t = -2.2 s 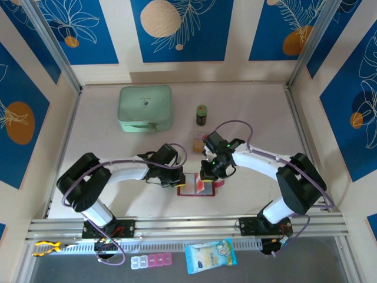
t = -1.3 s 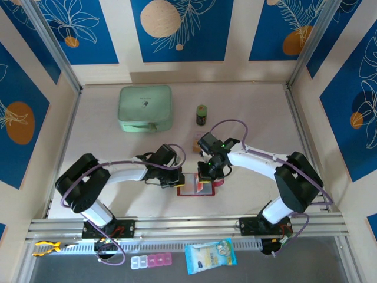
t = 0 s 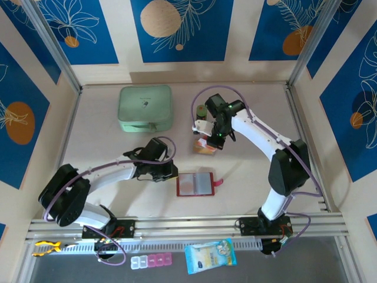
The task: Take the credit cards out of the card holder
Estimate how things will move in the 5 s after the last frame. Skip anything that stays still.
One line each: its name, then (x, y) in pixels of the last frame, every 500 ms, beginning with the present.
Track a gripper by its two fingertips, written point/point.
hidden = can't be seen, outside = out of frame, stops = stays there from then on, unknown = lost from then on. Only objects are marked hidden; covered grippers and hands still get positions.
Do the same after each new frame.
red and white credit card: (206, 145) (205, 131) (206, 134) (204, 138) stops
robot's left gripper: (175, 176)/(177, 175) (172, 173)/(174, 173) (169, 174)/(171, 173) (170, 174)/(172, 174) (174, 176)/(175, 175) (179, 180)/(179, 180) (177, 185)/(177, 185) stops
robot's right gripper: (212, 144)/(212, 144) (211, 130)/(211, 130) (211, 132)/(211, 132) (210, 133)/(211, 131) (208, 136)/(209, 134) (203, 149)/(205, 149) (197, 163)/(198, 163) (194, 178)/(197, 179) (187, 183)/(191, 184) stops

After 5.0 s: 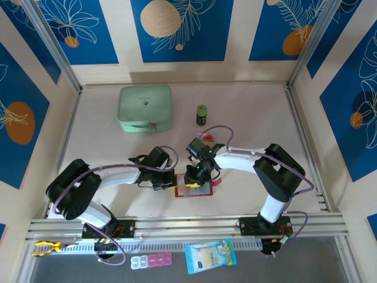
robot's left gripper: (175, 186)/(175, 186) (174, 186)/(174, 186) (175, 183)/(177, 182) (180, 184)/(185, 183) (183, 184)/(186, 183) (186, 181)/(188, 180) (193, 177)/(195, 176) (202, 176)/(205, 175) (204, 175)/(207, 174) (189, 177)/(192, 176) (179, 183)/(179, 183)
robot's right gripper: (188, 184)/(192, 185) (191, 183)/(194, 184) (192, 182)/(194, 183) (192, 182)/(195, 183) (192, 182)/(195, 183) (193, 180)/(196, 182) (199, 173)/(203, 175) (205, 169)/(209, 171) (209, 170)/(213, 172) (203, 175)/(207, 177) (193, 180)/(196, 181)

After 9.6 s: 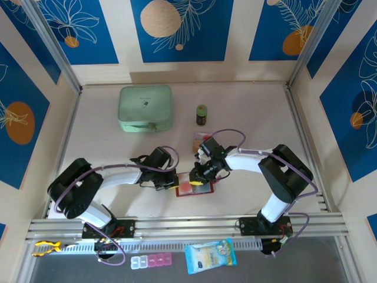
red and white credit card: (186, 184) (186, 184) (188, 183) (195, 182) (197, 180) (197, 183) (197, 183) (200, 176) (206, 160) (210, 143) (208, 130)
robot's left gripper: (177, 185)/(177, 185) (177, 185)/(177, 185) (177, 185)/(177, 185) (177, 185)/(177, 185) (177, 185)/(177, 185) (177, 185)/(177, 185) (177, 185)/(177, 185) (177, 185)/(178, 184) (176, 182)/(178, 182) (172, 179)/(174, 178) (168, 176)/(171, 175)
robot's right gripper: (190, 182)/(192, 183) (190, 182)/(191, 182) (193, 180)/(193, 180) (200, 179)/(200, 179) (202, 177)/(202, 177) (200, 179)/(201, 179) (200, 179)/(201, 179) (203, 173)/(203, 173) (210, 159)/(210, 158) (215, 139)/(215, 138) (211, 128)/(211, 128)

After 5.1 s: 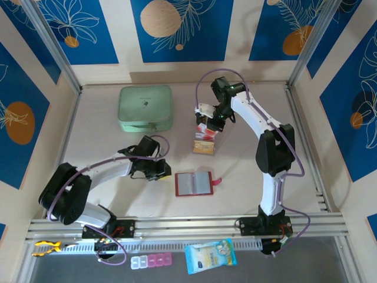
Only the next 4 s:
robot's left gripper: (168, 175)/(170, 175) (165, 174)/(168, 173) (161, 171)/(164, 170) (135, 163)/(154, 158) (107, 154)/(128, 150) (105, 147)/(126, 146) (108, 137)/(129, 137) (112, 135)/(132, 136) (113, 134)/(133, 136)
robot's right gripper: (211, 129)/(211, 129) (210, 133)/(210, 133) (210, 131)/(211, 129) (220, 132)/(230, 122) (235, 139)/(253, 135) (238, 132)/(256, 131) stops

